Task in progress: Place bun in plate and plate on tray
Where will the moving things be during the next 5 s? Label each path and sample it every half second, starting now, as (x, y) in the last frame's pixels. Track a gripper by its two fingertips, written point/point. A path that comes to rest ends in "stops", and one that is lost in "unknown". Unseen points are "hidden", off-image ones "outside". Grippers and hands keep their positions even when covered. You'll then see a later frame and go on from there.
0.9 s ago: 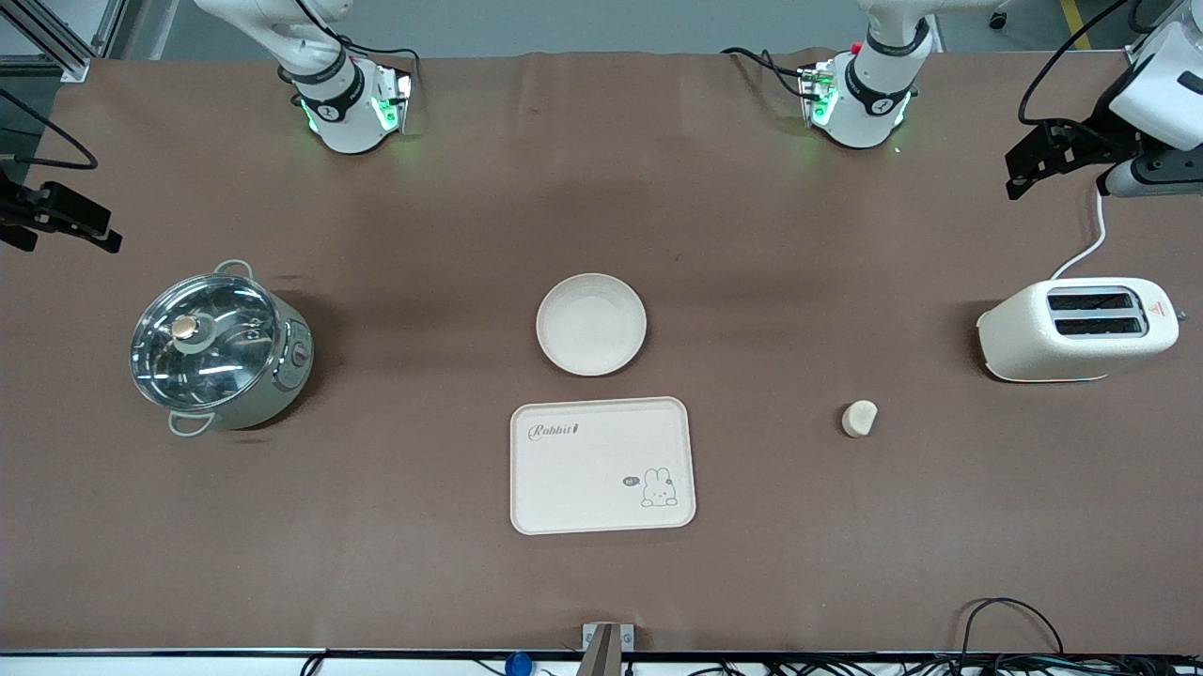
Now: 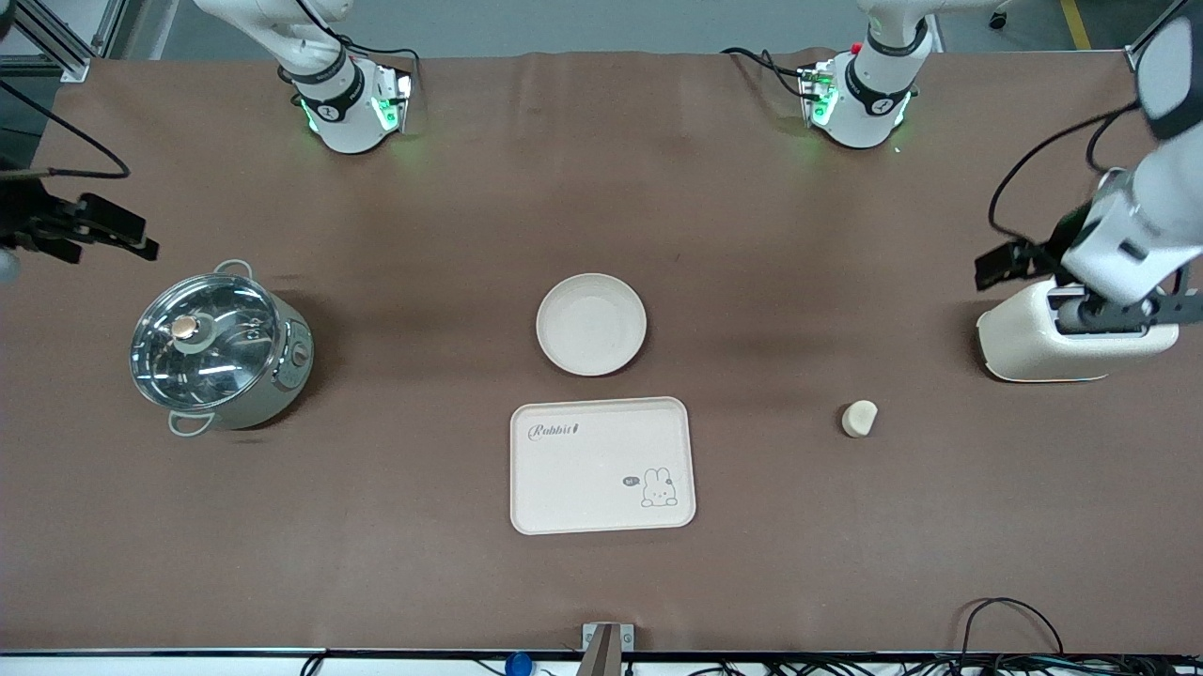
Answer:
small white bun: (859, 419) (859, 419) (859, 419) (851, 418) (816, 414) hidden hidden hidden hidden (601, 321) (601, 321)
robot's left gripper: (981, 286)/(1053, 282) (928, 377)/(985, 368) (868, 419)/(916, 407) (843, 420)/(878, 411) (828, 418)/(843, 413) (701, 379)/(715, 371) (603, 328)/(621, 317) (584, 324)/(610, 307) (596, 352)/(635, 322) (747, 380)/(795, 346) (912, 306)/(981, 290)
robot's right gripper: (86, 258)/(156, 255) (195, 299)/(254, 292) (273, 332)/(323, 326) (345, 361)/(393, 357) (386, 366)/(434, 360) (416, 367)/(461, 362) (463, 360)/(506, 357) (485, 347)/(527, 343) (505, 339)/(543, 334) (521, 339)/(551, 333) (530, 338)/(555, 333)

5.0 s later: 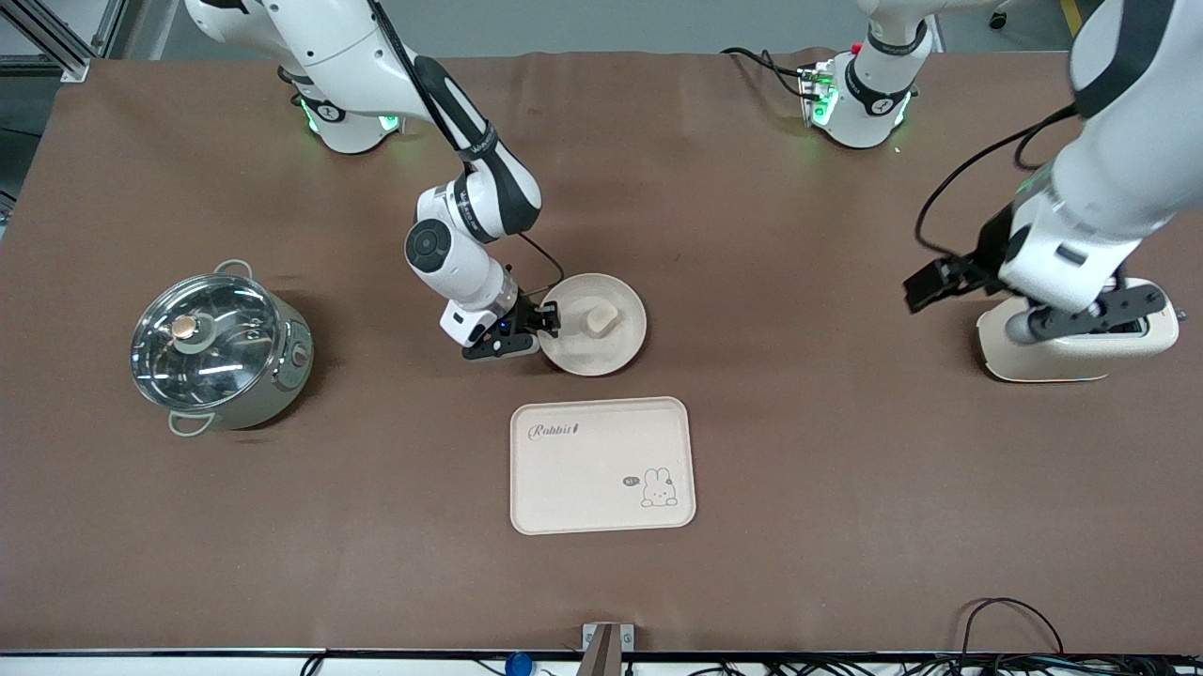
small white bun: (601, 321) (606, 322) (606, 336) (605, 368) (607, 420) (603, 451) (598, 462) stops
round cream plate: (590, 323) (594, 326) (594, 340) (592, 372) (593, 422) (590, 452) (585, 464) stops
robot's left gripper: (915, 304)/(984, 287) (977, 221)/(1060, 218) (984, 186)/(1067, 182) (978, 209)/(1060, 206) (980, 217)/(1062, 214) (979, 232)/(1060, 229) (987, 236)/(1068, 232) (987, 236)/(1069, 232) (992, 233)/(1073, 229) (1003, 224)/(1085, 221) (996, 222)/(1079, 221)
robot's right gripper: (530, 339)/(555, 333) (543, 337)/(545, 336) (547, 330)/(549, 330) (537, 373)/(539, 373) (543, 428)/(545, 428) (539, 446)/(541, 446) (533, 455)/(535, 455) (534, 454)/(536, 454) (526, 452)/(548, 456) (507, 424)/(551, 430) (365, 366)/(416, 372)

